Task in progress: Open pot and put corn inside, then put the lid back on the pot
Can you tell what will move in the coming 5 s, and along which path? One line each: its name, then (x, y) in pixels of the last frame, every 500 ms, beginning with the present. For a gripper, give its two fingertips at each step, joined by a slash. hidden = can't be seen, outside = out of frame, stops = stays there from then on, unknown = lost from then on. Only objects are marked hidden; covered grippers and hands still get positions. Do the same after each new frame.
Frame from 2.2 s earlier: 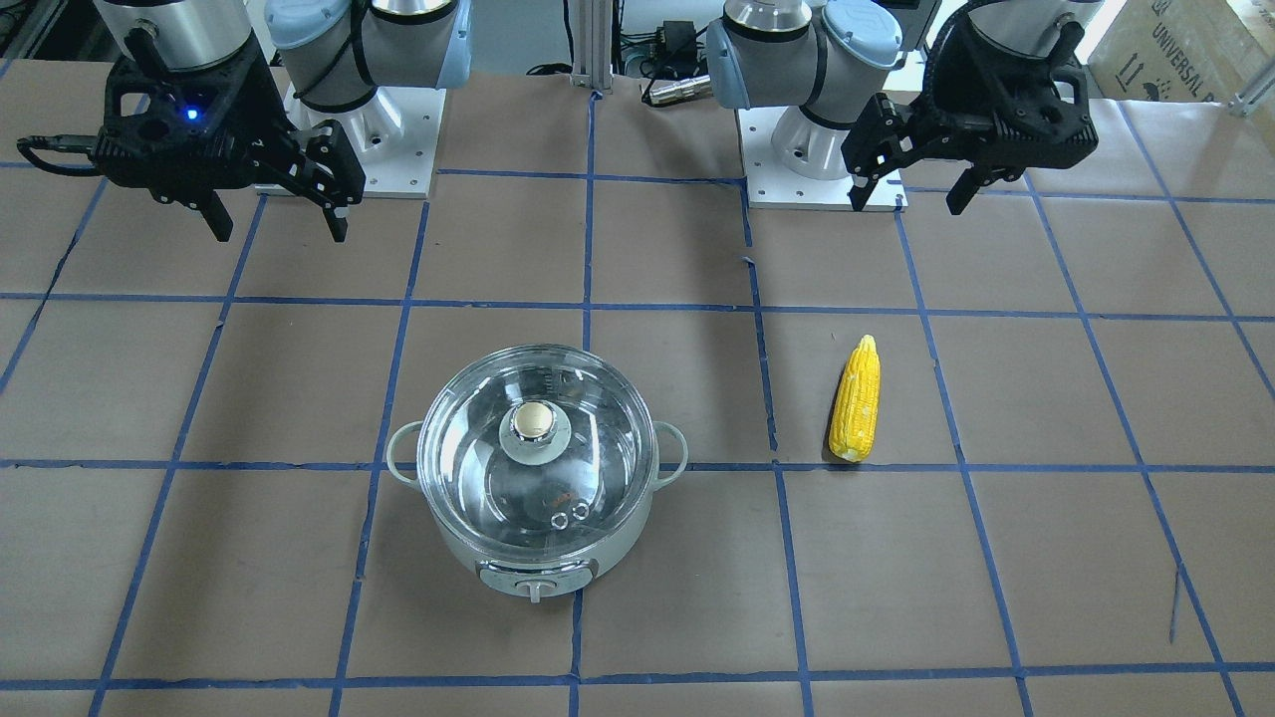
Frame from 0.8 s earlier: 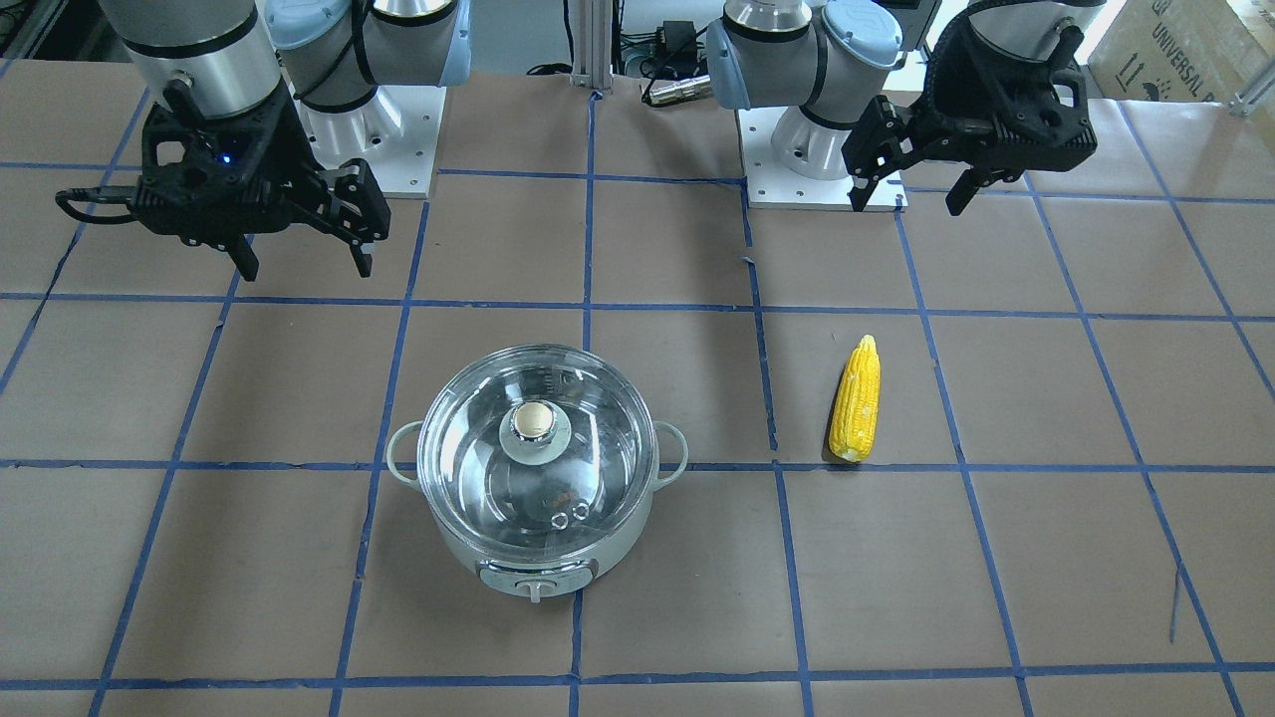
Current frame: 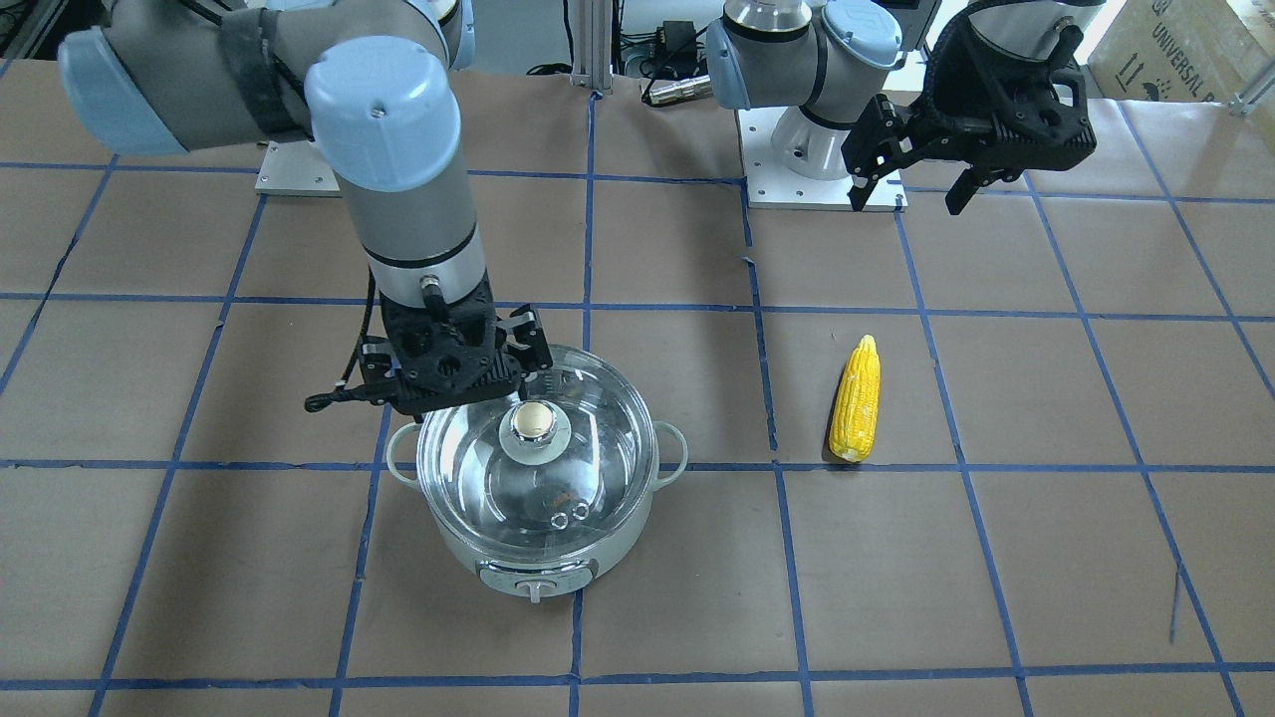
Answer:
glass pot lid with knob: (536, 444) (535, 446) (533, 448) (532, 450) (527, 453) (521, 454) (512, 447) (460, 422) (379, 383) (298, 345) (256, 327)
robot's left gripper: (946, 210)/(857, 206) (941, 203)/(852, 199) (940, 196)/(851, 191) (941, 196)/(851, 192) (941, 197)/(852, 193) (941, 203)/(853, 199) (943, 202)/(855, 198) (937, 233)/(850, 224) (937, 317)/(858, 300) (939, 385)/(863, 367) (913, 431)/(843, 415)
robot's right gripper: (514, 400)/(417, 419) (556, 418)/(464, 440) (558, 426)/(468, 447) (553, 426)/(473, 446) (538, 434)/(488, 446) (537, 434)/(488, 445) (536, 424)/(486, 435) (455, 390)/(393, 398) (295, 317)/(225, 320) (259, 295)/(191, 296) (250, 292)/(181, 292)

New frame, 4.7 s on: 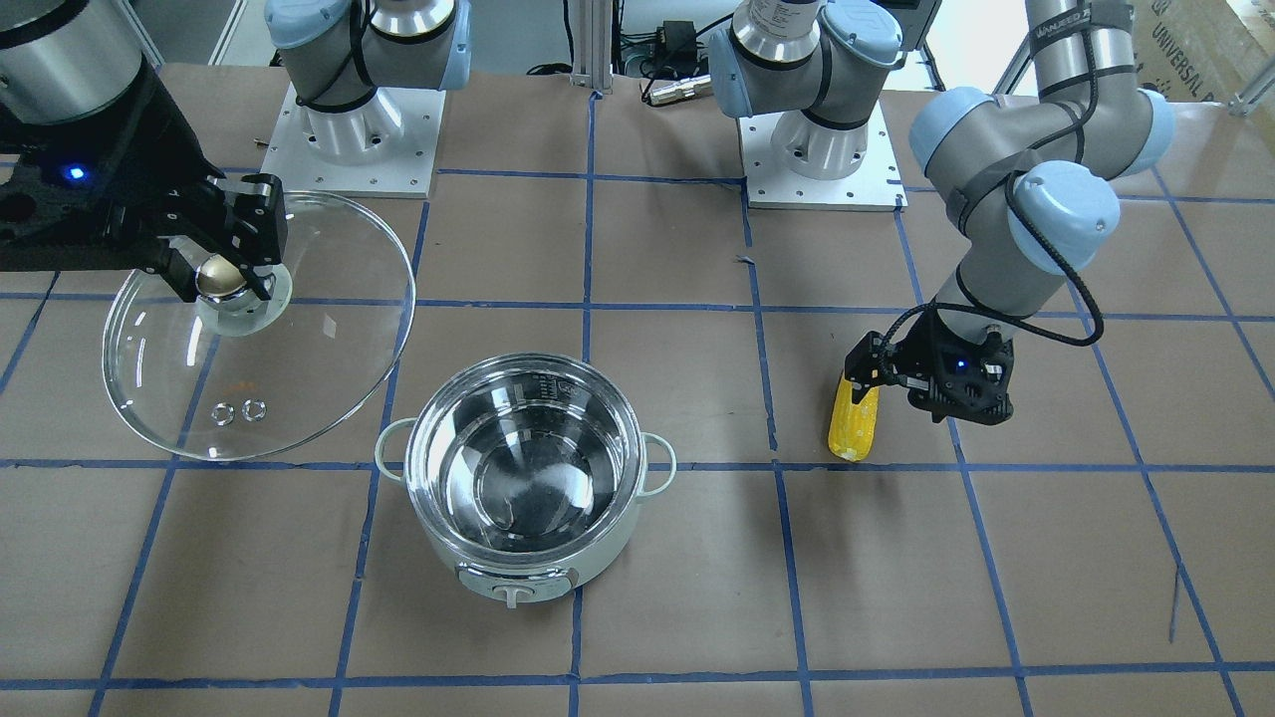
yellow corn cob: (857, 402) (857, 402) (857, 402) (859, 403) (869, 409) (878, 414) (936, 348) (961, 255) (963, 219) (959, 204) (955, 188)
robot's left gripper: (932, 414)/(858, 397) (902, 431)/(833, 415) (889, 418)/(823, 403) (887, 418)/(821, 403) (872, 417)/(834, 408) (888, 420)/(871, 417) (946, 369)/(926, 366) (974, 262)/(955, 260) (968, 214)/(949, 212) (967, 207)/(948, 206) (965, 194)/(946, 192)

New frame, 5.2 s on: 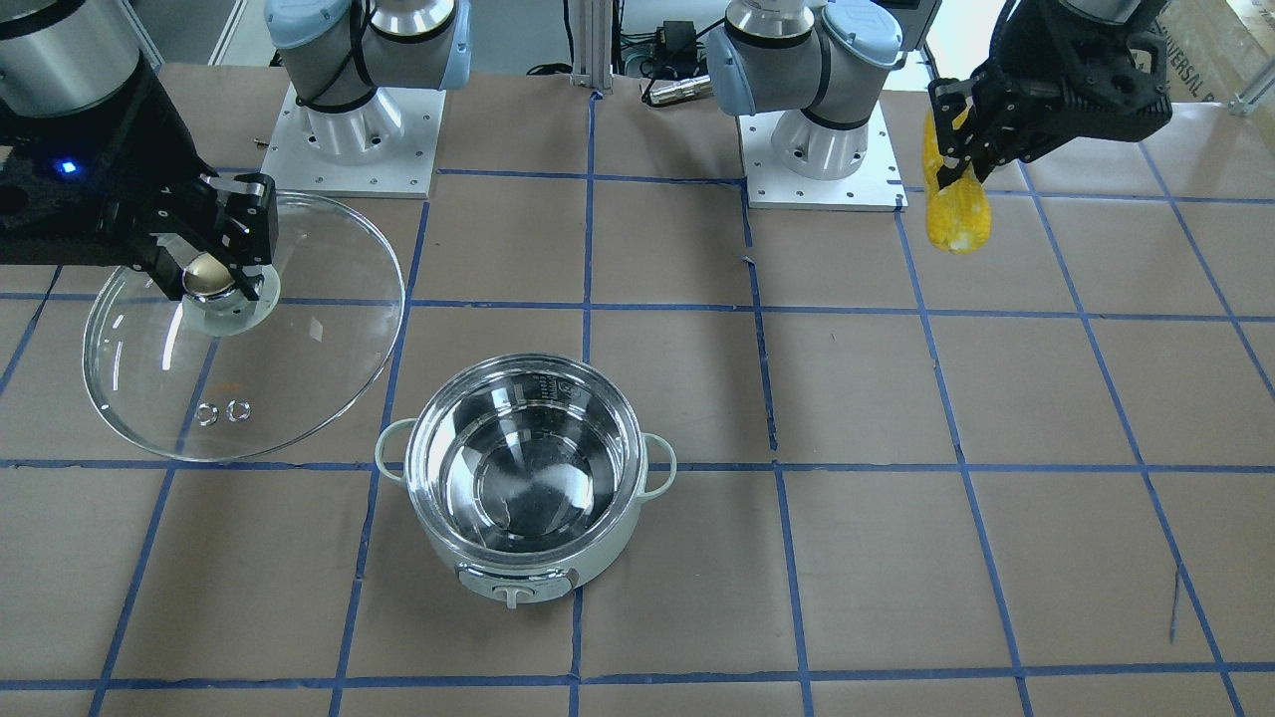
glass pot lid with knob: (245, 327) (245, 327) (245, 327) (245, 327) (245, 327) (245, 327) (245, 327) (246, 327) (278, 330) (357, 375) (440, 424)
yellow corn cob: (954, 183) (921, 187) (857, 222) (729, 323) (601, 424) (538, 472) (532, 476) stops
robot's left gripper: (962, 187)/(942, 186) (920, 183)/(900, 182) (889, 211)/(870, 210) (770, 317)/(750, 317) (600, 420)/(578, 422) (546, 459)/(525, 461) (568, 453)/(507, 458) (611, 454)/(513, 454) (764, 448)/(657, 434) (920, 314)/(805, 296) (931, 191)/(824, 175)
robot's right gripper: (244, 293)/(174, 292) (244, 292)/(175, 291) (245, 292)/(175, 292) (245, 292)/(175, 292) (245, 292)/(175, 292) (246, 293)/(176, 293) (246, 293)/(176, 293) (246, 293)/(176, 293) (270, 295)/(202, 297) (397, 378)/(334, 384) (470, 439)/(415, 447)

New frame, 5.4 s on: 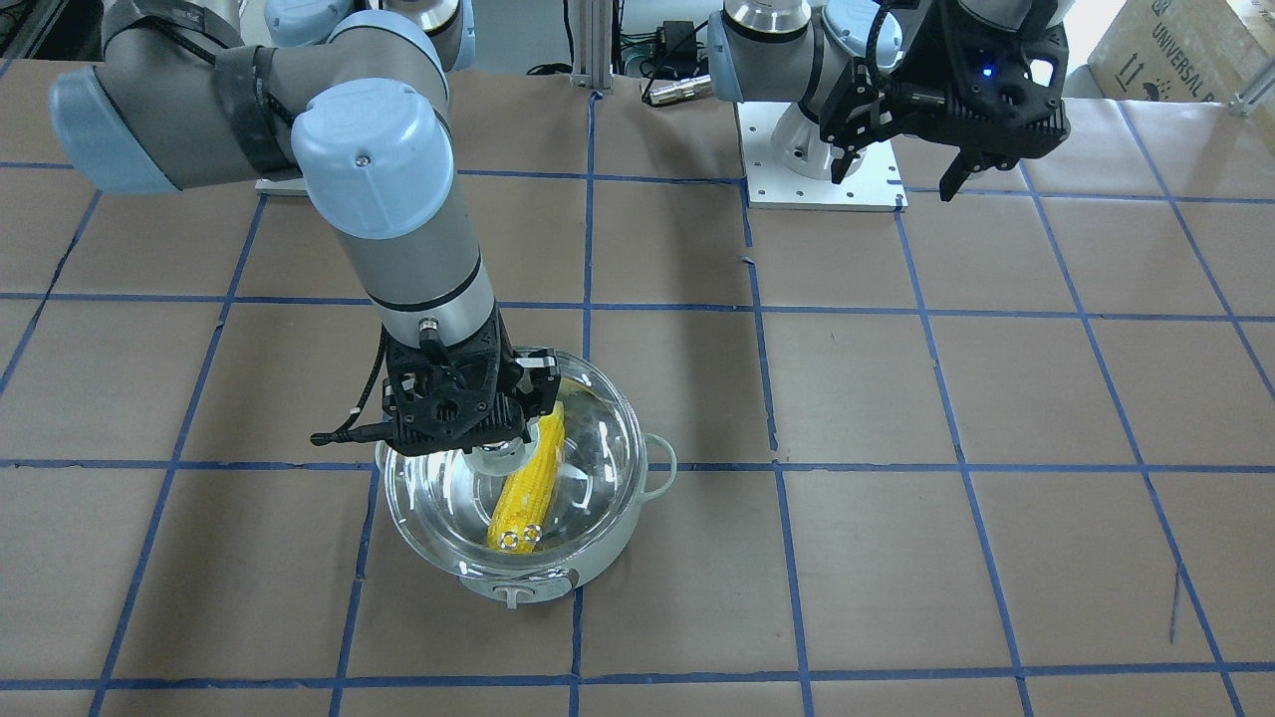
robot's left gripper: (937, 194)/(837, 179) (939, 200)/(840, 183) (938, 210)/(839, 194) (939, 223)/(840, 207) (940, 222)/(840, 206) (939, 221)/(840, 206) (939, 221)/(839, 205) (938, 222)/(839, 206) (937, 222)/(839, 206) (929, 229)/(832, 214) (928, 233)/(831, 218)
robot's right gripper: (517, 441)/(465, 450) (534, 440)/(483, 449) (533, 440)/(483, 449) (531, 439)/(481, 447) (530, 436)/(480, 445) (528, 427)/(478, 435) (537, 421)/(476, 431) (553, 416)/(462, 432) (468, 459)/(365, 469) (347, 416)/(230, 419) (280, 258)/(161, 261)

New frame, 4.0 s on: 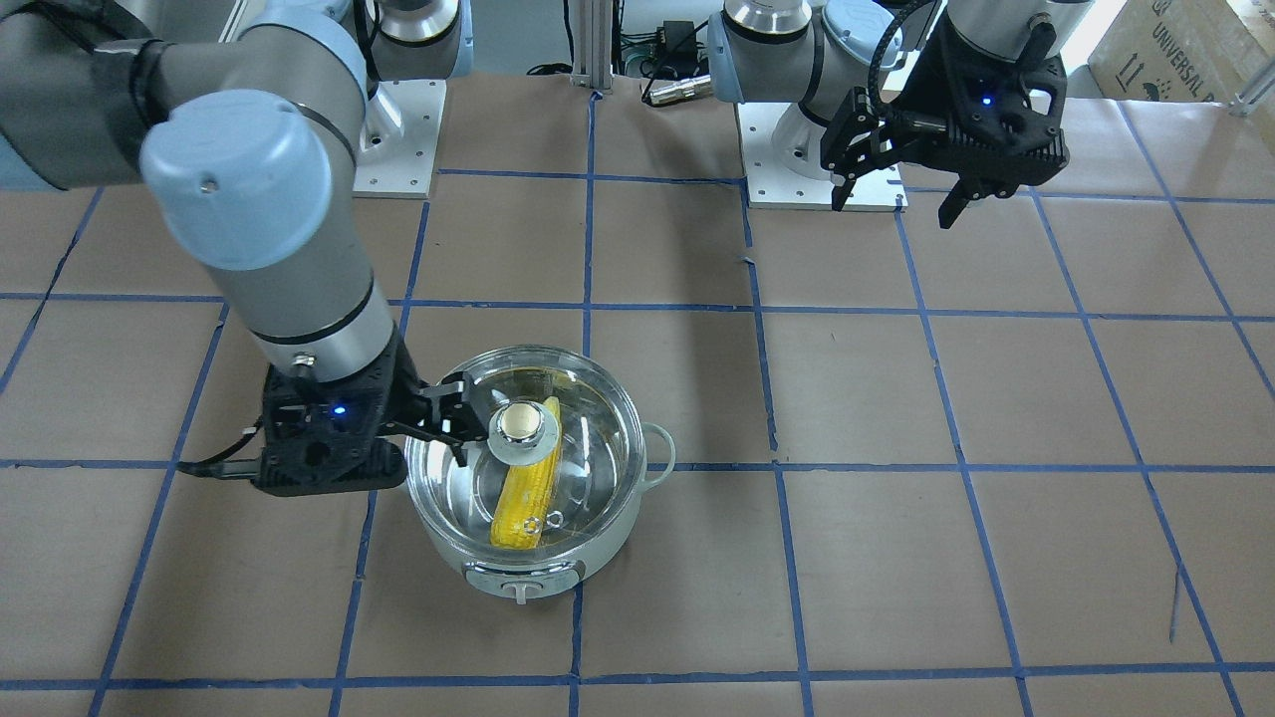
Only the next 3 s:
robot's right gripper: (457, 462)/(351, 471) (335, 404)/(218, 407) (282, 248)/(163, 251) (286, 238)/(168, 241) (289, 263)/(173, 265) (285, 243)/(169, 243) (279, 228)/(161, 229)

